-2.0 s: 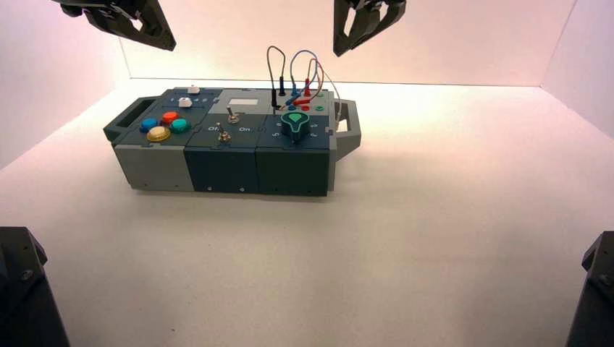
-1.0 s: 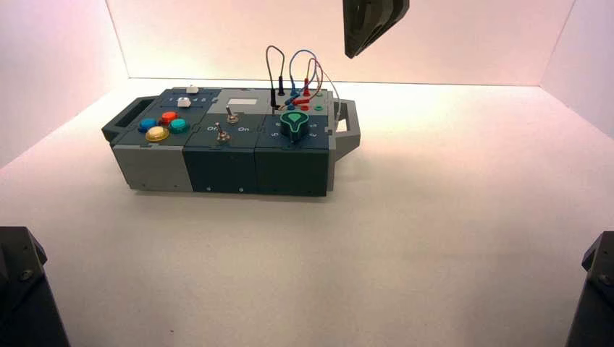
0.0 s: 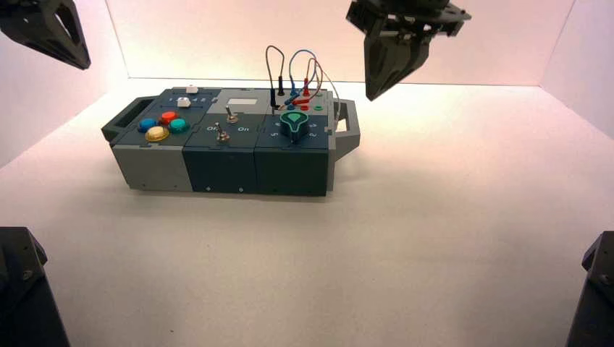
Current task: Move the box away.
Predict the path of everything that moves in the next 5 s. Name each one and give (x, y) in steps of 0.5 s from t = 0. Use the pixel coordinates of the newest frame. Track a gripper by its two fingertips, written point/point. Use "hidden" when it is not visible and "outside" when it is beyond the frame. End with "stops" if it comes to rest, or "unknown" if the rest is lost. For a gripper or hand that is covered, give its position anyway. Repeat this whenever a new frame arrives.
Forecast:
control box with buttons and wires: (232, 139) (232, 139) (232, 139) (232, 139) (232, 139) (238, 137) (250, 133) (270, 127) (290, 119) (294, 113) (298, 108)
robot's left gripper: (70, 67)/(70, 67) (95, 79)/(95, 79) (95, 100)/(95, 100) (101, 126)/(101, 126) (109, 137)/(109, 137) (131, 126)/(131, 126) (150, 120)/(150, 120) (169, 116)/(170, 116) (198, 107)/(199, 107) (213, 99)/(213, 99) (216, 94)/(216, 94)
robot's right gripper: (370, 95)/(371, 95) (362, 126)/(362, 126) (352, 139)/(352, 139) (349, 149)/(349, 148) (341, 159)/(341, 159) (345, 160)/(345, 160) (356, 155)/(356, 155) (370, 145)/(370, 145) (389, 134)/(389, 134) (391, 126)/(391, 126) (389, 122)/(389, 122)

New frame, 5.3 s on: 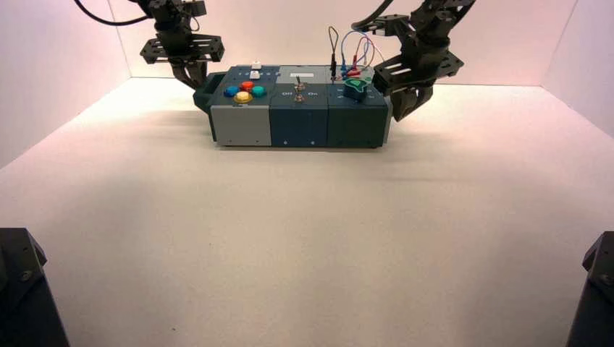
robot's left gripper: (217, 89)/(218, 89) (214, 79)/(214, 79) (228, 62)/(228, 62) (207, 38)/(207, 38) (188, 76)/(188, 76) (194, 121)/(194, 121) (210, 125)/(210, 125) (217, 115)/(217, 115) (217, 99)/(217, 99) (206, 60)/(206, 60) (194, 42)/(194, 42)
robot's right gripper: (386, 117)/(386, 117) (385, 102)/(386, 102) (384, 72)/(385, 72) (401, 54)/(402, 54) (410, 84)/(410, 84) (399, 117)/(399, 116) (377, 120)/(377, 120) (368, 119)/(368, 119) (366, 106)/(367, 106) (379, 72)/(379, 72) (403, 43)/(403, 43)

